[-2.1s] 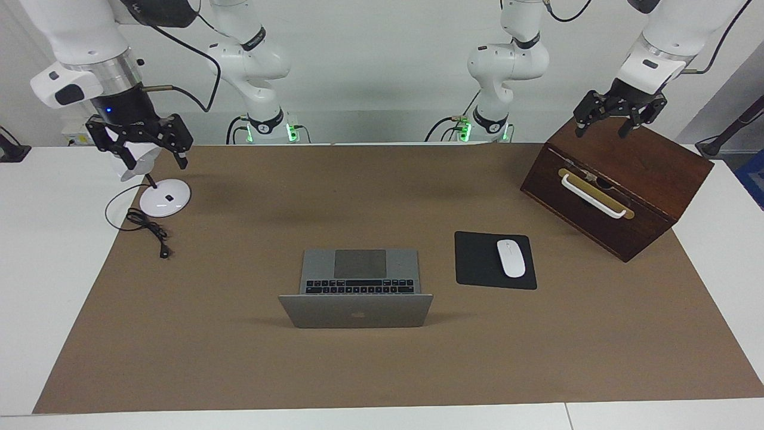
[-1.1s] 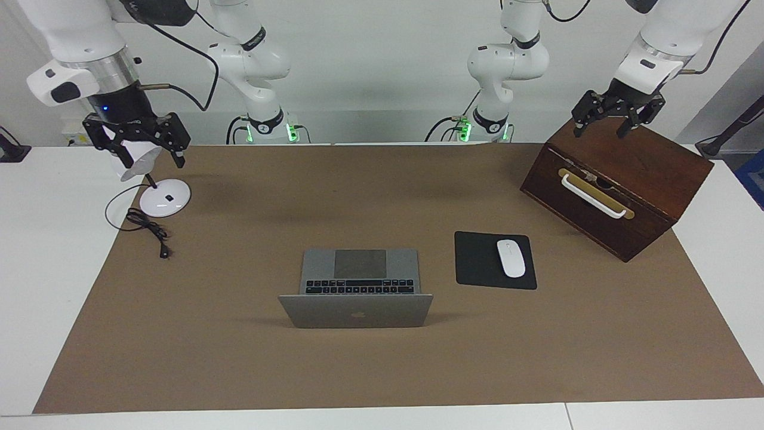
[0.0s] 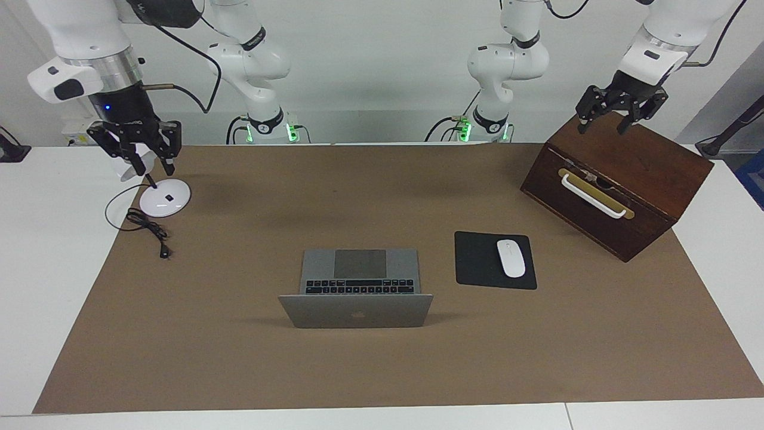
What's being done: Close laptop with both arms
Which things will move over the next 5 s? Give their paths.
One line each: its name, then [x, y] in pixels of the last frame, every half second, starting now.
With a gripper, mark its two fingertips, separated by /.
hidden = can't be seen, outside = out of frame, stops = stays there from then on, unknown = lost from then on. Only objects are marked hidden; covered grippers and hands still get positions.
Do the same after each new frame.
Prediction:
robot's left gripper: [584, 130]/[620, 130] [601, 145]/[602, 145] [602, 161]/[602, 161] [579, 178]/[580, 178] [533, 191]/[533, 191] [497, 207]/[498, 207] [460, 232]/[460, 232] [438, 245]/[439, 245] [417, 255]/[418, 255] [411, 258]/[412, 258] [412, 261]/[412, 261]
robot's right gripper: [144, 174]/[169, 174] [146, 185]/[146, 185] [138, 207]/[139, 207] [181, 245]/[182, 245] [229, 283]/[229, 283] [274, 297]/[274, 297] [300, 277]/[301, 278] [306, 278]/[307, 278] [306, 288]/[307, 288] [327, 298]/[328, 298] [338, 305]/[339, 305]

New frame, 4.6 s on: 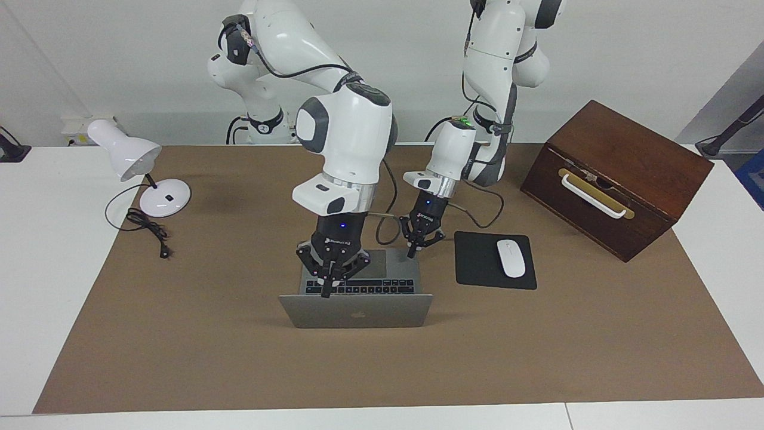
robot's right gripper: [330, 300]/[330, 300] [342, 305]/[343, 305] [346, 307]/[347, 307] [342, 321]/[343, 322] [347, 333]/[347, 333] [354, 327]/[354, 327] [361, 307]/[361, 307] [366, 292]/[367, 292] [363, 274]/[364, 274] [367, 267]/[367, 267] [368, 267]/[368, 267]

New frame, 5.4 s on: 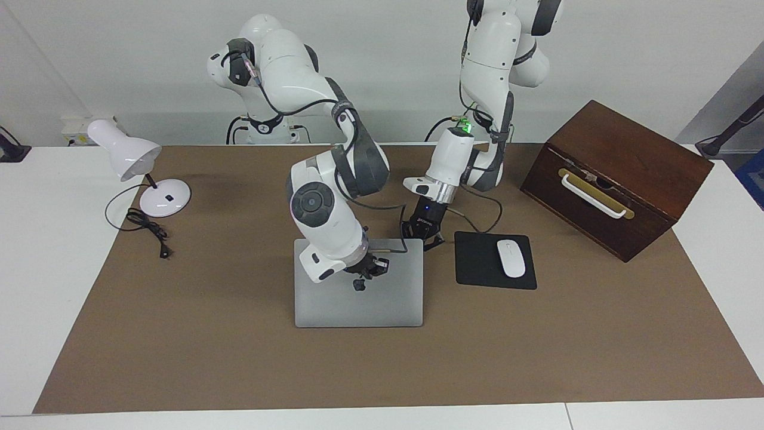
robot's left gripper: [411, 262]/[412, 262] [411, 262]/[412, 262] [411, 262]/[412, 262] [411, 262]/[411, 262] [411, 262]/[411, 262] [411, 262]/[411, 262] [411, 262]/[412, 262] [412, 262]/[413, 262] [425, 252]/[425, 252] [443, 235]/[443, 236] [488, 218]/[488, 218]
robot's right gripper: [369, 277]/[370, 277] [380, 285]/[380, 285] [381, 293]/[382, 293] [382, 295]/[382, 295] [375, 291]/[376, 291] [311, 260]/[311, 260] [216, 227]/[219, 227] [105, 189]/[155, 184] [123, 174]/[175, 172] [126, 159]/[177, 159] [119, 157]/[171, 155]

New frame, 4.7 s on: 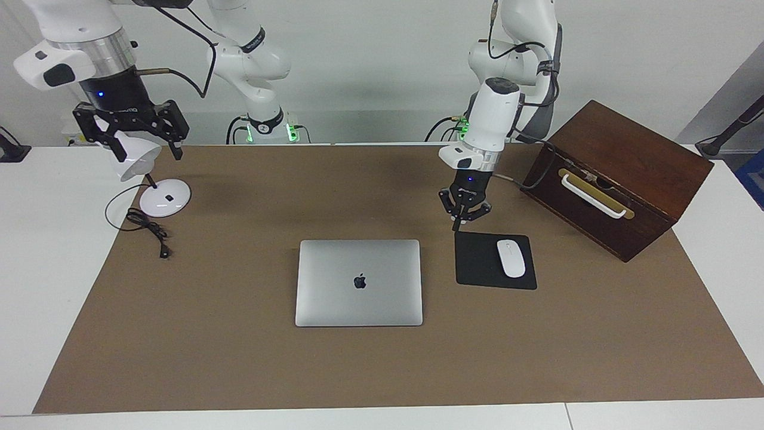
robot's left gripper: [456, 230]/[456, 230] [515, 206]/[515, 206] [580, 184]/[580, 184] [596, 160]/[624, 163] [581, 157]/[611, 160] [584, 162]/[614, 164] [584, 156]/[614, 156] [587, 157]/[617, 156] [589, 157]/[618, 156] [584, 157]/[620, 157] [580, 156]/[620, 156]
robot's right gripper: [125, 159]/[177, 158] [118, 157]/[171, 156] [110, 158]/[162, 158] [111, 158]/[162, 158] [113, 162]/[164, 162] [115, 163]/[165, 163] [125, 182]/[173, 182] [132, 190]/[179, 189] stops

